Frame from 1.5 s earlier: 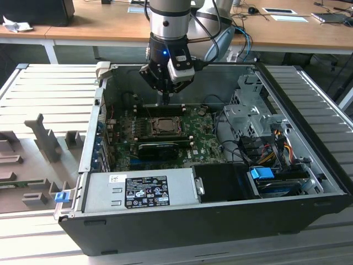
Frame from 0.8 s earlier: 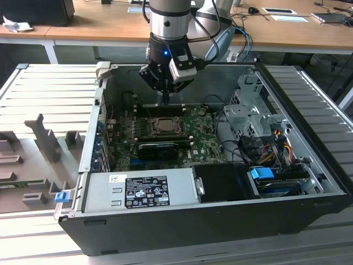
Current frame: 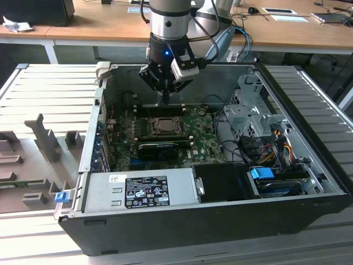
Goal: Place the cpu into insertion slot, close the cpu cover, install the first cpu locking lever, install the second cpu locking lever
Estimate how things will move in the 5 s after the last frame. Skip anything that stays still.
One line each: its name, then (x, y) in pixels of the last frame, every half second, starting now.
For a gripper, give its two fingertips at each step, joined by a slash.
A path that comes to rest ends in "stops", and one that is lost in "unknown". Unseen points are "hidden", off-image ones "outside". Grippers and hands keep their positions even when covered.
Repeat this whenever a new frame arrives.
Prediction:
gripper: (167, 107)/(167, 107) (167, 107)/(167, 107) (167, 107)/(167, 107) (167, 107)/(166, 107) (166, 107)/(166, 107) (162, 107)/(161, 107) (153, 108)/(153, 108) (146, 109)/(146, 109) (144, 111)/(143, 111) (141, 112)/(140, 112) (139, 112)/(139, 112)

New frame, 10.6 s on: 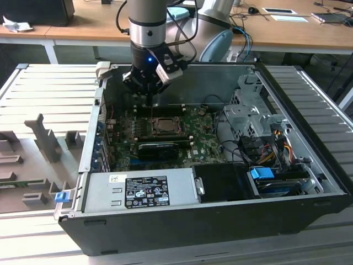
metal CPU locking lever: (152, 110) (155, 111) (159, 112) (163, 112) stops
gripper: (150, 109)/(150, 109) (151, 109)/(151, 109) (153, 109)/(153, 109) (156, 109)/(156, 109) (157, 109)/(157, 109) (158, 109)/(158, 109) (159, 109)/(159, 109) (160, 109)/(160, 109) (162, 109)/(161, 109) stops

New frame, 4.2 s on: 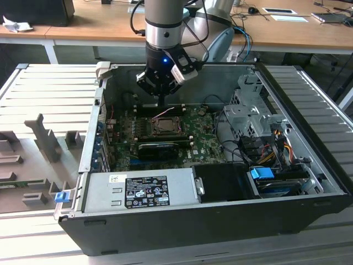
gripper: (162, 109)/(162, 109) (163, 108)/(163, 108) (165, 111)/(164, 111) (165, 111)/(165, 111) (166, 113)/(165, 113) (166, 113)/(166, 113) (168, 114)/(167, 114) (169, 114)/(169, 114) (170, 115)/(170, 115) stops

